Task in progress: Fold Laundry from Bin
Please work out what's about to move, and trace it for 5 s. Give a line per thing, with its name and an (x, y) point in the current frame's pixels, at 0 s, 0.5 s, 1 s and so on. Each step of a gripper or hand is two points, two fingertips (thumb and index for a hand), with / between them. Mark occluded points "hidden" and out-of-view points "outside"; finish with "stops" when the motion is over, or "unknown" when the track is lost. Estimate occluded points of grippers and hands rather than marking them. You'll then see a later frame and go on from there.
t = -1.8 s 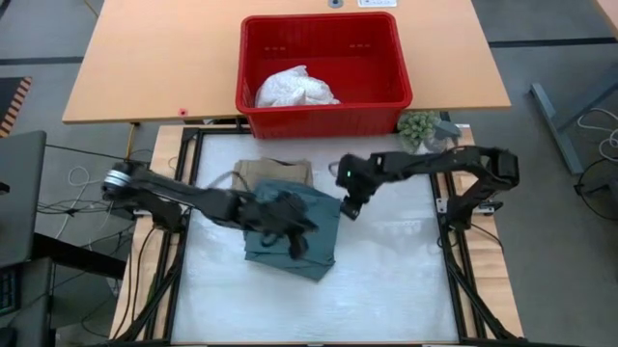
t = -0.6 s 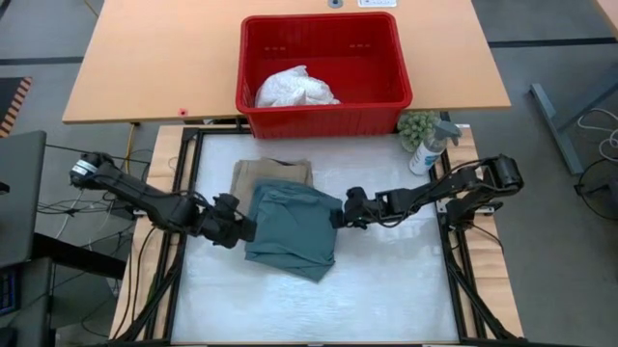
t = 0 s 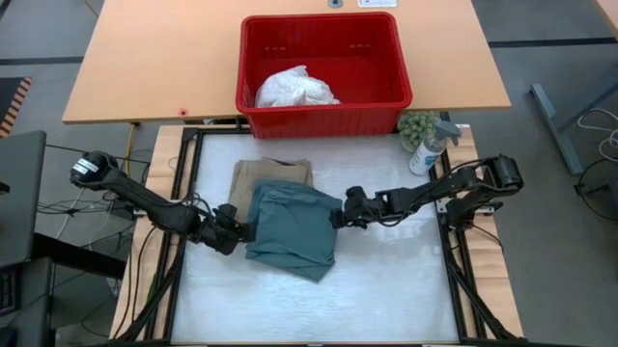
robot's left gripper: (248, 234)/(258, 233) (245, 224)/(254, 224) (255, 228)/(261, 228) (255, 228)/(261, 230) (252, 231)/(259, 233) (253, 231)/(260, 233) (255, 231)/(262, 232) (254, 234)/(260, 235) (263, 240)/(264, 240) (271, 238)/(271, 238) (269, 241)/(269, 241)
robot's right gripper: (329, 219)/(342, 217) (329, 220)/(343, 217) (330, 221)/(344, 217) (331, 222)/(344, 217) (333, 224)/(346, 220) (334, 223)/(348, 219) (327, 226)/(341, 225) (317, 230)/(325, 230) (321, 232)/(323, 232) (313, 222)/(314, 222) (309, 214)/(310, 213)

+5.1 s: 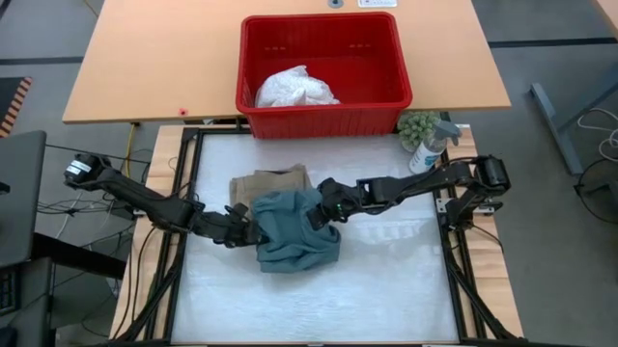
folded teal shorts: (295, 230) (286, 216) (278, 202) (273, 205) (270, 198) (268, 193) stops
robot's left gripper: (269, 241)/(269, 241) (267, 223)/(267, 223) (248, 213)/(248, 213) (238, 213)/(238, 213) (231, 203)/(232, 203) (227, 193)/(232, 195) (222, 195)/(227, 197) (215, 181)/(220, 182) (247, 176)/(248, 176) (256, 169)/(256, 169) (250, 179)/(250, 179)
robot's right gripper: (309, 215)/(311, 214) (305, 211)/(307, 210) (295, 188)/(297, 187) (290, 197)/(291, 196) (291, 183)/(294, 182) (291, 170)/(301, 167) (302, 162)/(313, 160) (302, 151)/(311, 148) (286, 175)/(286, 175) stops

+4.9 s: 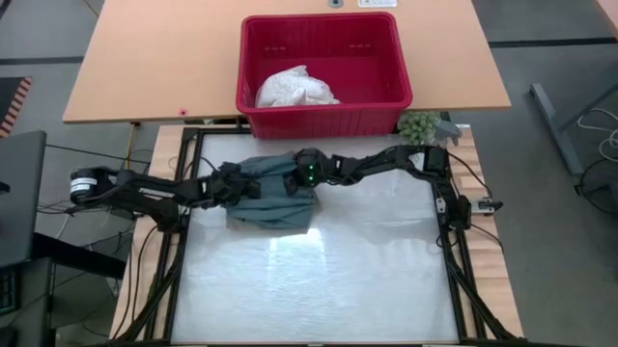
robot's left gripper: (251, 176)/(251, 176) (262, 169)/(262, 169) (259, 165)/(259, 165) (265, 170)/(265, 170) (276, 154)/(276, 154) (296, 170)/(296, 170) (308, 180)/(308, 180) (312, 186)/(312, 186) (305, 182)/(305, 182) stops
robot's right gripper: (284, 174)/(284, 174) (283, 164)/(283, 164) (286, 152)/(286, 151) (289, 155)/(289, 155) (299, 140)/(299, 140) (324, 174)/(324, 174) (313, 199)/(313, 199) (311, 210)/(311, 210) (315, 228)/(315, 228) (325, 207)/(326, 201) (313, 209)/(314, 199)

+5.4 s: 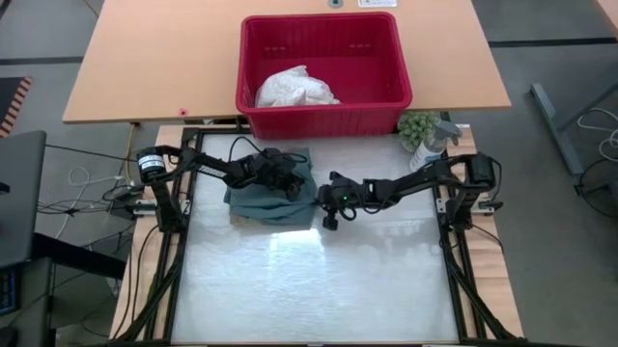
robot's left gripper: (303, 180)/(303, 180) (299, 177)/(299, 177) (297, 174)/(297, 174) stops
robot's right gripper: (312, 203)/(312, 202) (315, 214)/(315, 214) (317, 230)/(316, 228) (306, 217)/(305, 205) (299, 202)/(300, 191) (293, 196)/(293, 196) (298, 216)/(298, 214) (281, 212)/(280, 204) (250, 206)/(249, 194) stops

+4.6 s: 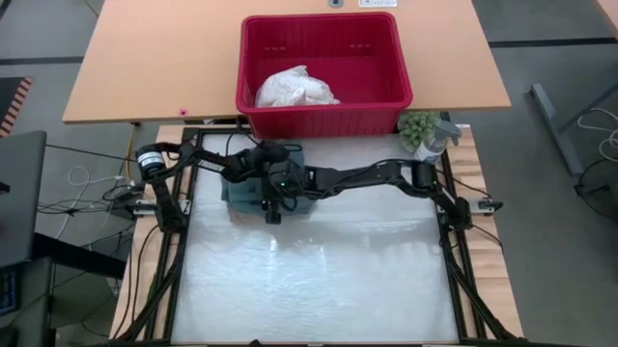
folded teal shorts: (267, 178) (269, 178) (271, 179) (271, 180) (269, 180) (257, 180) (238, 181) stops
folded khaki shorts: (267, 182) (269, 181) (270, 182) (270, 182) (268, 182) (259, 182) (241, 182) stops
hand on the right: outside outside outside outside outside outside outside outside (326, 315)/(350, 277) (330, 312)/(353, 275) (339, 311)/(363, 275)
robot's left gripper: (296, 168)/(296, 168) (298, 171)/(298, 171) (297, 153)/(297, 153) (263, 168)/(263, 168) (257, 195)/(257, 195) (234, 197)/(234, 197) (217, 194)/(217, 194) (239, 178)/(239, 178) (239, 125)/(244, 128) (233, 109)/(242, 113) (258, 83)/(266, 87)
robot's right gripper: (249, 202)/(249, 190) (253, 206)/(253, 196) (275, 171)/(274, 157) (329, 137)/(330, 125) (327, 144)/(329, 132) (328, 143)/(329, 131) (332, 146)/(333, 134) (337, 104)/(340, 91) (310, 64)/(318, 53) (299, 80)/(307, 71) (311, 64)/(319, 54)

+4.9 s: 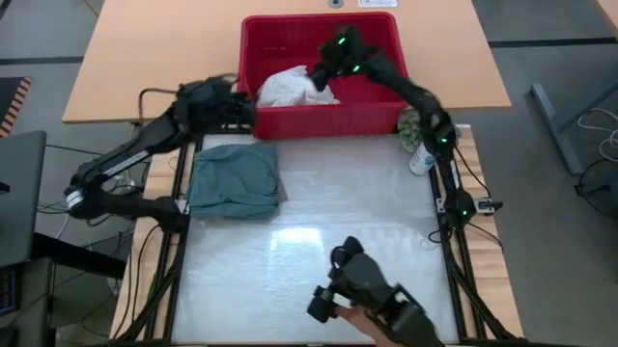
white drawstring shorts: (295, 92) (295, 93) (295, 94) (295, 93) (295, 83) (295, 73) (291, 78) (280, 106) (268, 133) (262, 131) (258, 111)
hand on the right: (334, 309)/(357, 274) (360, 317)/(383, 278) (385, 325)/(410, 282) (406, 331)/(431, 285) (408, 331)/(434, 284) (411, 330)/(437, 283) (412, 330)/(439, 282) outside outside outside outside
robot's left gripper: (247, 92)/(256, 95) (290, 68)/(297, 73) (305, 85)/(310, 90) (298, 91)/(304, 96) (298, 99)/(299, 100) (296, 66)/(296, 66) (261, 16)/(261, 16) (205, 89)/(205, 89) (246, 68)/(246, 68) (265, 28)/(265, 28) outside
robot's right gripper: (305, 75)/(313, 67) (334, 53)/(344, 41) (344, 68)/(352, 55) (353, 60)/(362, 48) (355, 59)/(364, 47) (356, 53)/(365, 41) (356, 51)/(366, 39) (345, 64)/(349, 50) (310, 159)/(311, 138) (280, 178)/(292, 162) (279, 155)/(294, 143)

